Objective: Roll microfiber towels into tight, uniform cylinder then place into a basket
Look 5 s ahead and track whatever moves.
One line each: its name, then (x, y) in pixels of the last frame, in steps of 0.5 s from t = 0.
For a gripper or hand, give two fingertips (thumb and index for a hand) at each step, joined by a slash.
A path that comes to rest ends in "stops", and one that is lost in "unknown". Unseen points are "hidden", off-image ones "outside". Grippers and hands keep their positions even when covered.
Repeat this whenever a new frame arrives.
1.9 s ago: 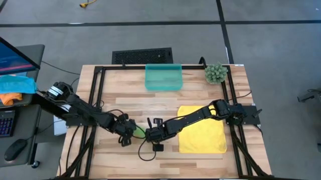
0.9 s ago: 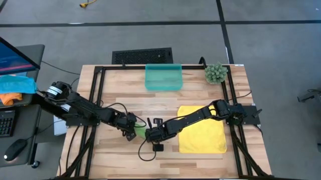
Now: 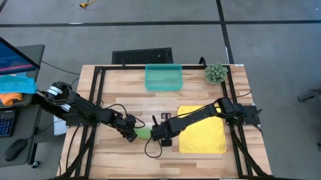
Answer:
robot's right gripper: (163, 131)/(163, 128) (169, 127)/(169, 125) (163, 124)/(163, 121) (170, 123)/(170, 120) (164, 126)/(165, 123) (158, 140)/(156, 130) (150, 139)/(148, 130) (151, 137)/(149, 129) (153, 137)/(151, 129) (155, 133)/(154, 127) (155, 129)/(155, 128)

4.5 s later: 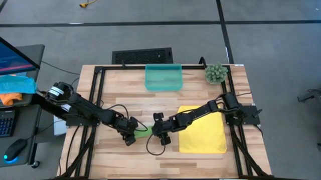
robot's left gripper: (133, 135)/(134, 139) (133, 135)/(134, 140) (131, 133)/(131, 139) (132, 136)/(131, 141) (132, 134)/(132, 139) (130, 130)/(130, 134) (128, 127)/(128, 132) (132, 131)/(132, 136) (132, 129)/(132, 137) (131, 127)/(132, 133) (133, 126)/(133, 127)

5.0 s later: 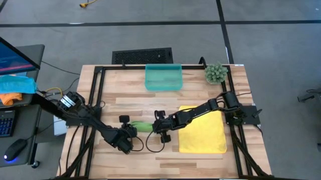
green microfiber towel: (143, 127) (148, 119) (151, 106) (155, 91) (158, 76) (160, 72) (162, 70) (163, 71) (163, 73) stops
hand on the left: outside outside outside outside outside outside (135, 176)/(134, 172) (137, 174)/(135, 170) (138, 173)/(137, 169) (139, 173)/(137, 168) (140, 173)/(138, 166)
robot's left gripper: (133, 126)/(133, 127) (138, 119)/(138, 120) (143, 106)/(143, 106) (148, 91)/(148, 91) (150, 74)/(150, 75) (150, 72)/(150, 73) (152, 69)/(152, 69) (153, 71)/(153, 71) (153, 73)/(153, 73) (153, 73)/(153, 74) (153, 71)/(153, 76)
robot's right gripper: (156, 128)/(156, 127) (161, 117)/(161, 117) (164, 106)/(164, 105) (167, 89)/(167, 88) (169, 73)/(169, 72) (171, 70)/(171, 70) (173, 68)/(173, 67) (174, 69)/(174, 69) (175, 72)/(175, 71) (175, 73)/(175, 71) (175, 75)/(175, 69)

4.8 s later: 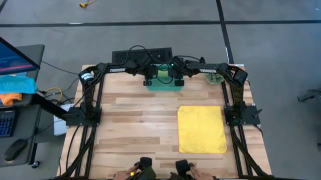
yellow microfiber towel: (201, 129) (201, 129) (201, 129) (201, 129) (201, 129) (201, 129) (201, 129) (199, 129) (192, 127) (188, 127) (160, 123)
hand on the right: (188, 173)/(192, 166) (192, 175)/(196, 169) (195, 177)/(198, 170) outside outside outside outside outside outside outside outside
robot's left gripper: (153, 72)/(153, 75) (153, 70)/(153, 76) (155, 70)/(154, 76) (155, 87)/(154, 93) (163, 104)/(162, 110) (175, 118)/(174, 124) (184, 122)/(182, 128) (179, 122)/(178, 128) (168, 121)/(167, 128) (165, 122)/(165, 128) (142, 118)/(141, 122)
robot's right gripper: (175, 74)/(175, 70) (176, 75)/(176, 69) (182, 76)/(183, 69) (188, 96)/(189, 90) (187, 108)/(189, 104) (186, 111)/(187, 108) (187, 113)/(188, 110) (186, 109)/(188, 107) (186, 112)/(188, 110) (187, 117)/(188, 114) (187, 120)/(188, 117)

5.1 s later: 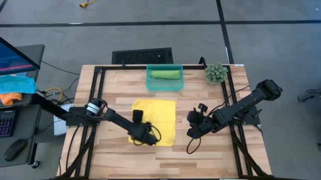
robot's left gripper: (137, 118)/(137, 122) (141, 124)/(141, 126) (138, 127)/(138, 129) (131, 134)/(131, 135) (128, 140)/(128, 141) (129, 138)/(129, 143) (132, 139)/(132, 146) (135, 139)/(135, 145) (135, 141)/(135, 146) (135, 145)/(135, 145) (134, 148)/(134, 148)
robot's right gripper: (187, 120)/(188, 117) (186, 118)/(187, 115) (178, 125)/(179, 122) (174, 132)/(174, 129) (174, 141)/(173, 138) (176, 148)/(175, 140) (173, 148)/(170, 141) (172, 148)/(171, 140) (175, 145)/(174, 138) (174, 143)/(174, 143) (174, 144)/(174, 144)

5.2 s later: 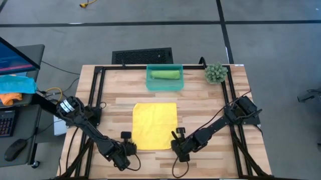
robot's left gripper: (134, 147)/(134, 148) (137, 146)/(137, 153) (136, 144)/(136, 148) (134, 150)/(134, 150) (134, 142)/(134, 142) (137, 123)/(137, 123) (140, 116)/(140, 116) (141, 114)/(141, 114) (142, 111)/(142, 114) (142, 114)/(142, 120) (152, 119)/(152, 124)
robot's right gripper: (175, 145)/(174, 144) (174, 145)/(174, 144) (174, 145)/(174, 145) (176, 152)/(175, 152) (176, 155)/(176, 154) (178, 135)/(178, 135) (180, 127)/(180, 127) (180, 125)/(180, 124) (179, 126)/(181, 122) (185, 124)/(187, 120) (193, 110)/(194, 108)

